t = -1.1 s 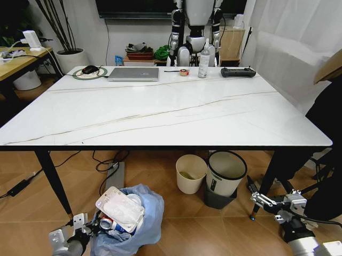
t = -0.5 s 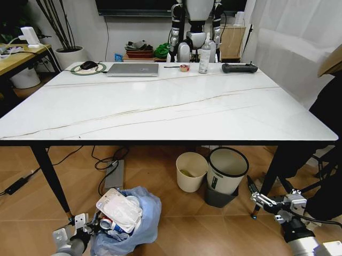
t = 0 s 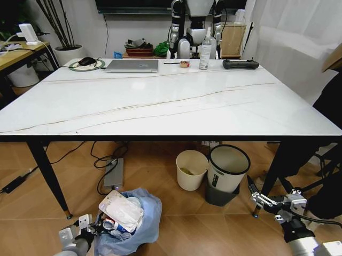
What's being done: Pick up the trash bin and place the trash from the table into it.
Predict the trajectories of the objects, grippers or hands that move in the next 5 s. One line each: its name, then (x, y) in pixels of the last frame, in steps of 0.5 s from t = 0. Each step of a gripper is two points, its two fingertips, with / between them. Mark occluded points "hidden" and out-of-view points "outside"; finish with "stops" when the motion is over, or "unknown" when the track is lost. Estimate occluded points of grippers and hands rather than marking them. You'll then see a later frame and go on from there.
robot's left gripper: (103, 218)/(103, 218) (105, 219)/(105, 219) (105, 218)/(105, 218) (105, 216)/(105, 216) (107, 217)/(107, 216) (107, 216)/(107, 216) (107, 216)/(107, 216) (108, 216)/(108, 216) (108, 217)/(108, 217) (103, 218)/(111, 215) (94, 224)/(104, 220)

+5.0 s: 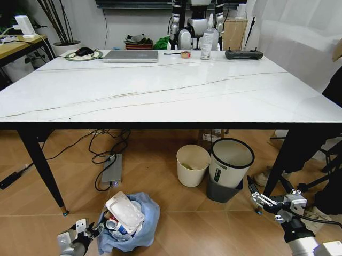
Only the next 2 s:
robot's left gripper: (94, 224)/(104, 220) (91, 225)/(105, 220) (89, 226)/(107, 220) (82, 223)/(102, 218) (66, 189)/(92, 190)

